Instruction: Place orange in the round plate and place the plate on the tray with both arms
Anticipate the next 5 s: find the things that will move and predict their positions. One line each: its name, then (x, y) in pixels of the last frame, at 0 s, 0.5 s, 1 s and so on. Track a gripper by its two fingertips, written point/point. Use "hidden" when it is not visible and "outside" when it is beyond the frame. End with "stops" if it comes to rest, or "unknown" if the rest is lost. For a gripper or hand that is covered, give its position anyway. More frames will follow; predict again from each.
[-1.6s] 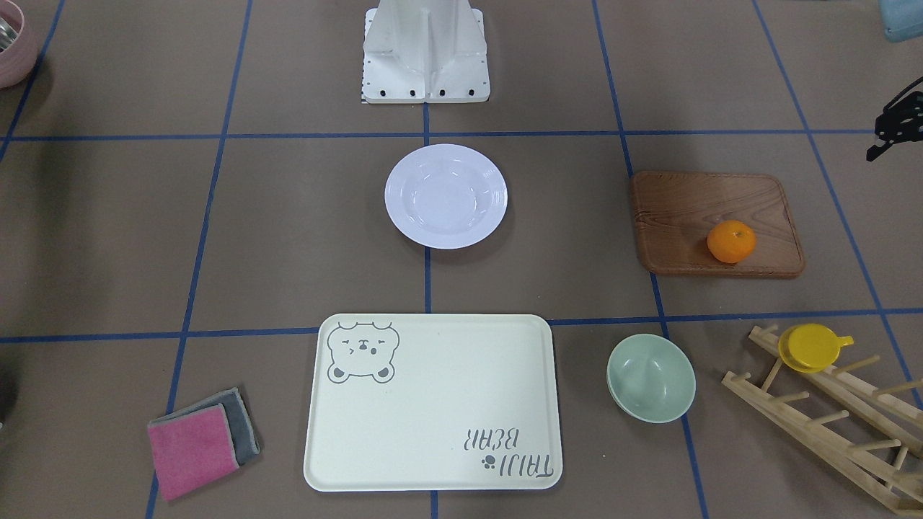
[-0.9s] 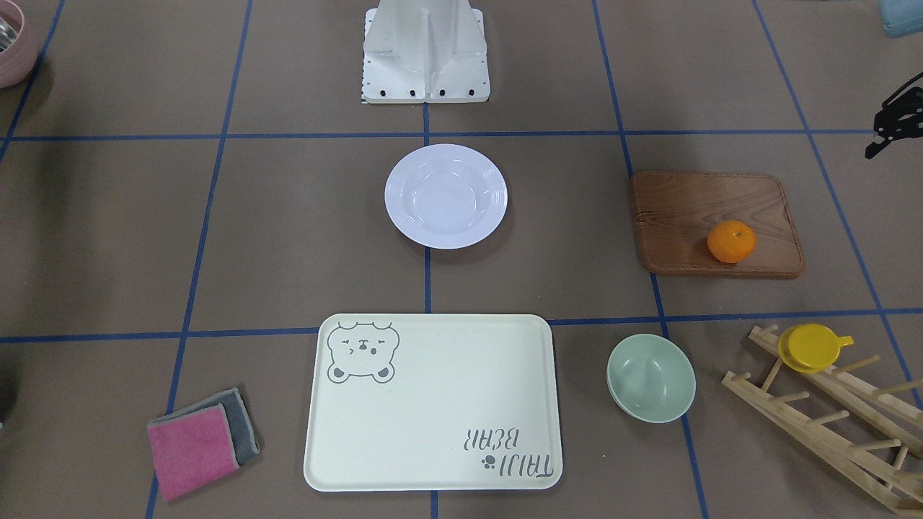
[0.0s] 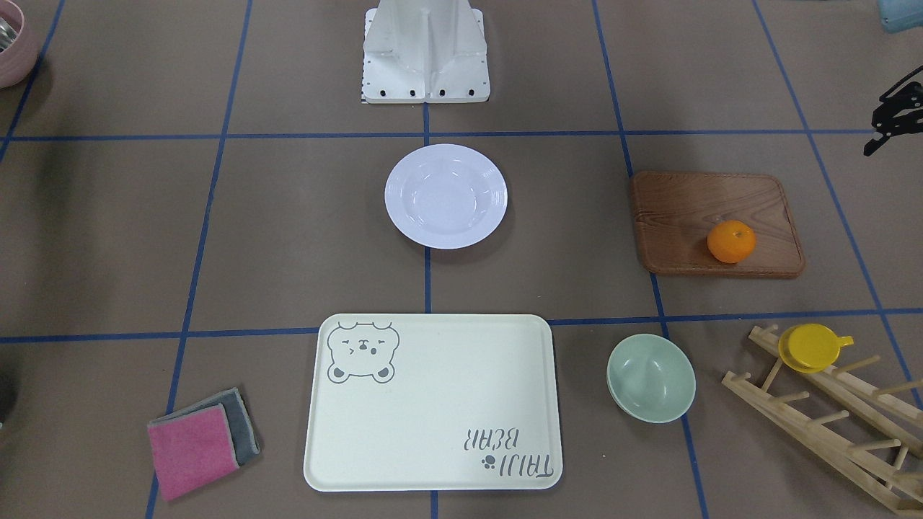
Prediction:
orange: (731, 241) (731, 241) (731, 241) (731, 241) (731, 241) (731, 241) (731, 241) (730, 241) (723, 240) (713, 239) (703, 238)
robot's left gripper: outside/(870, 153) outside/(867, 153) (896, 190)/(836, 163) (795, 215)/(739, 191) (772, 247)/(720, 222) (772, 255)/(722, 231) (760, 253)/(713, 229) (759, 254)/(712, 230) (757, 254)/(710, 230) (753, 253)/(708, 229) (718, 249)/(681, 230)

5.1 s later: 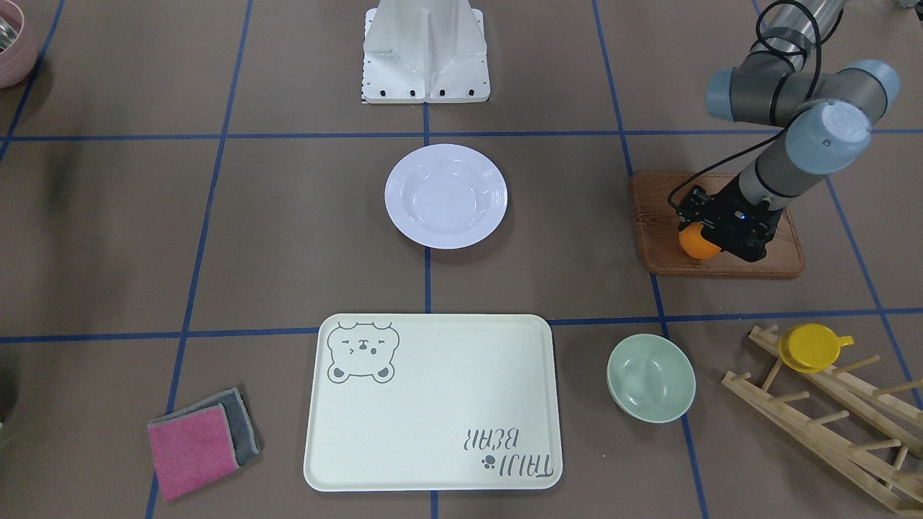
orange: (701, 238) (591, 214) (481, 191) (451, 186) stops
robot's left gripper: (698, 248)/(661, 230) (545, 217)/(506, 206) (476, 193)/(437, 183) (467, 193)/(430, 182) (467, 196)/(430, 185) (471, 195)/(426, 181) (524, 191)/(477, 173) (642, 222)/(594, 199) (729, 240)/(678, 213) (736, 243)/(686, 217) (736, 243)/(686, 216)
robot's right gripper: outside outside outside outside outside outside (24, 213)/outside (211, 192)/(159, 221) (377, 186)/(331, 207) (403, 206)/(367, 226) (401, 208)/(373, 222)

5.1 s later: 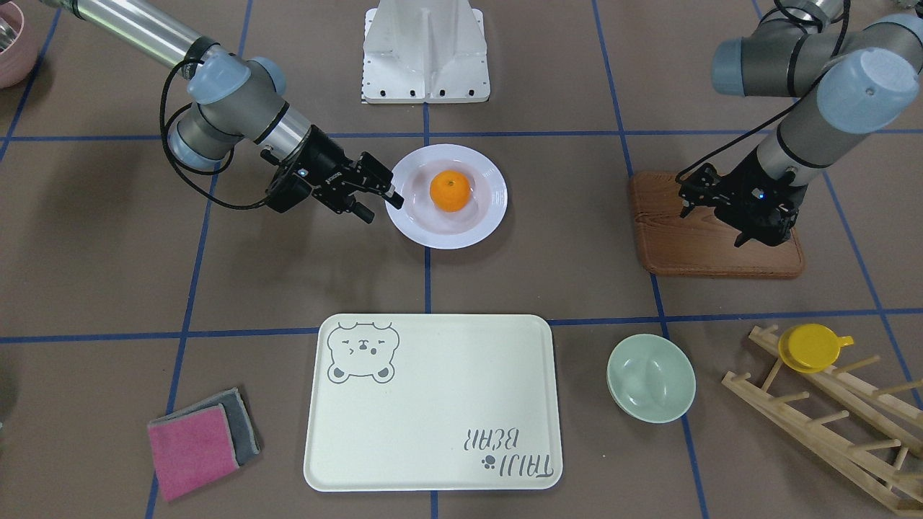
orange: (450, 190) (450, 190) (450, 190) (450, 190) (451, 189) (451, 189) (459, 206) (466, 224) (460, 312) (451, 396) (440, 435)
white round plate: (446, 196) (446, 196) (446, 196) (446, 196) (447, 195) (448, 195) (450, 203) (451, 212) (448, 295) (443, 376) (436, 414)
robot's right gripper: (400, 208)/(374, 221) (399, 196)/(379, 212) (388, 193)/(370, 210) (392, 190)/(375, 206) (402, 195)/(389, 206) (404, 199)/(396, 205) (404, 200)/(403, 201) (402, 207)/(401, 208) (398, 257)/(398, 257) (393, 351)/(393, 351) (393, 379)/(393, 379)

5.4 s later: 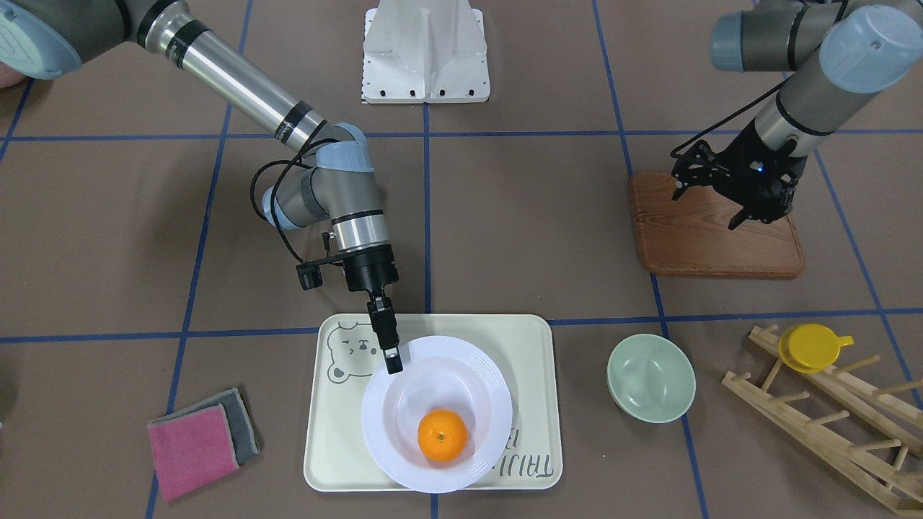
robot's left gripper: (729, 226)/(677, 199) (727, 225)/(675, 199) (730, 227)/(678, 200) (773, 233)/(718, 206) (833, 230)/(775, 201) (892, 220)/(831, 192) (920, 210)/(858, 181) (915, 206)/(854, 177) (904, 195)/(844, 166) (893, 191)/(836, 161) (896, 192)/(838, 162)
robot's right gripper: (394, 371)/(393, 366) (375, 308)/(374, 306) (376, 244)/(356, 256) (272, 253)/(230, 275) (136, 258)/(82, 290) outside outside outside outside outside outside

